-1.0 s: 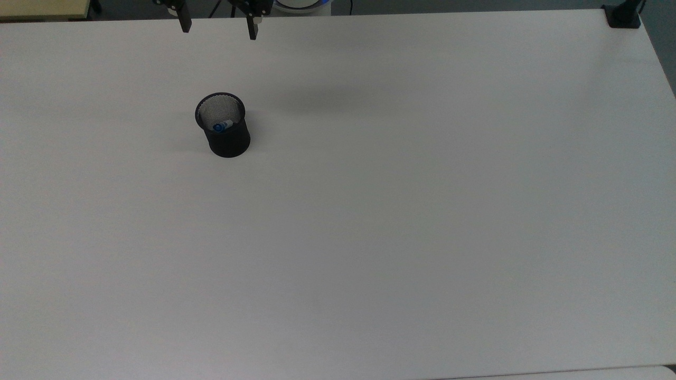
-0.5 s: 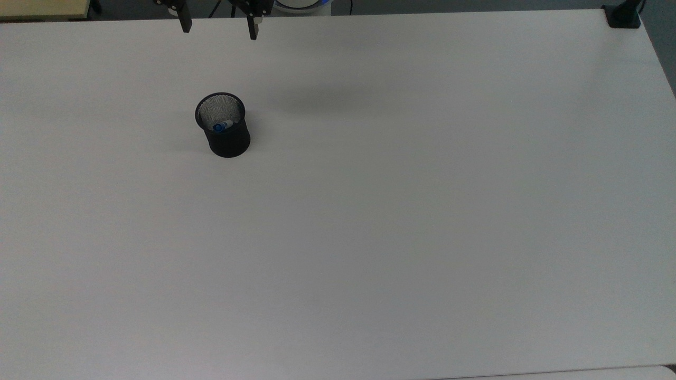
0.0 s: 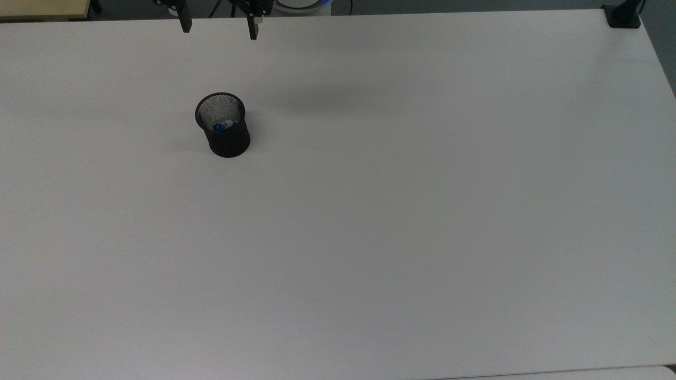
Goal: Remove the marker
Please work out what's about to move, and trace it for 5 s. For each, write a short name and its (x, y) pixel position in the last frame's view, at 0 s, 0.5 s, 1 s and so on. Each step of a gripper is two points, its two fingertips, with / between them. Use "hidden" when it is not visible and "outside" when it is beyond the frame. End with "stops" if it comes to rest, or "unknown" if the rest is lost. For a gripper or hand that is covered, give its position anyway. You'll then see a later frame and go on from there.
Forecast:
blue and white marker: (227, 131) (227, 131) (227, 131) (227, 131) (227, 130) (221, 116) (220, 80) (257, 69) (300, 98) (316, 114) (331, 136)
gripper: (191, 29)/(251, 35) (188, 39)/(248, 37) (175, 72)/(229, 71) (188, 118)/(234, 121) (213, 131)/(229, 132) (208, 123)/(218, 124) (197, 68)/(209, 70) (246, 75)/(257, 75) (294, 116)/(304, 115) (316, 138)/(325, 137) (330, 168)/(339, 168)

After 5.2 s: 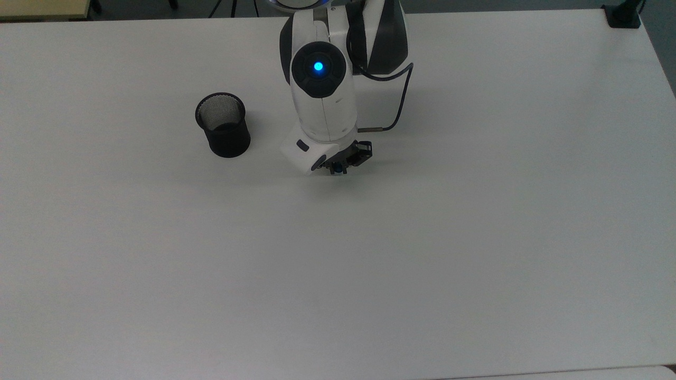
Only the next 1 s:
gripper: (333, 171)/(343, 170) (320, 171)/(360, 169) (295, 119)/(346, 118)

